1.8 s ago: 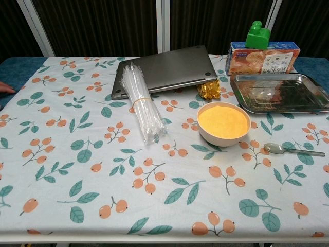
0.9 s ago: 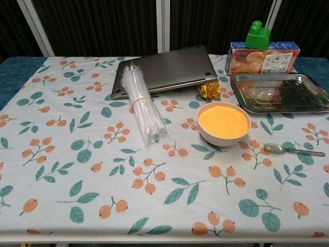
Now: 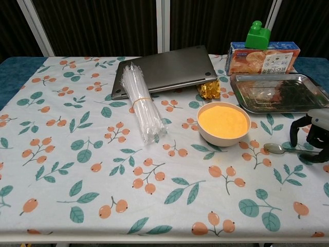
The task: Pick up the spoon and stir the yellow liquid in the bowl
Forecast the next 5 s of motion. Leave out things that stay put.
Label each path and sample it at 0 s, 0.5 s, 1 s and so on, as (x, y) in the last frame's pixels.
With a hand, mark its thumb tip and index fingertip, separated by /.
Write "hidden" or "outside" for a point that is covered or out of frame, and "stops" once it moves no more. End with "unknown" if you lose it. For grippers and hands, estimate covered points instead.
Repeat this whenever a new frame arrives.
metal spoon: (292, 151) (290, 151) (284, 115) (231, 107) (227, 114) (227, 114) (227, 116) (233, 105) (237, 98) (230, 104) (227, 105)
right robot hand: (301, 156)/(294, 145) (295, 154)/(289, 148) (286, 115)/(282, 110) (237, 108)/(231, 103) (246, 115)/(230, 98) (244, 116)/(233, 105) (242, 116)/(236, 111) (245, 99)/(239, 96) (246, 86)/(238, 85) (236, 92)/(228, 90) (234, 93)/(227, 92)

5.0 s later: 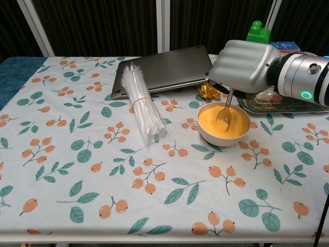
metal spoon: (227, 105) (227, 107) (228, 107) (232, 106) (231, 104) (234, 102) (231, 101) (225, 96) (218, 102) (226, 92) (252, 81)
right robot hand: (234, 93)/(227, 92) (232, 96)/(224, 95) (234, 98)/(226, 97) (242, 96)/(235, 95) (240, 92)/(233, 90) (240, 92)/(231, 91) (235, 92)/(226, 91) (229, 86)/(220, 86) (224, 94)/(214, 93) (231, 82)/(222, 81) (261, 74)/(253, 72)

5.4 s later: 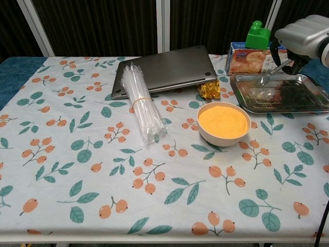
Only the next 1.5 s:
metal spoon: (273, 73) (277, 90) (275, 99) (275, 99)
right robot hand: (284, 68)/(279, 64) (294, 88)/(288, 79) (297, 97)/(290, 79) outside

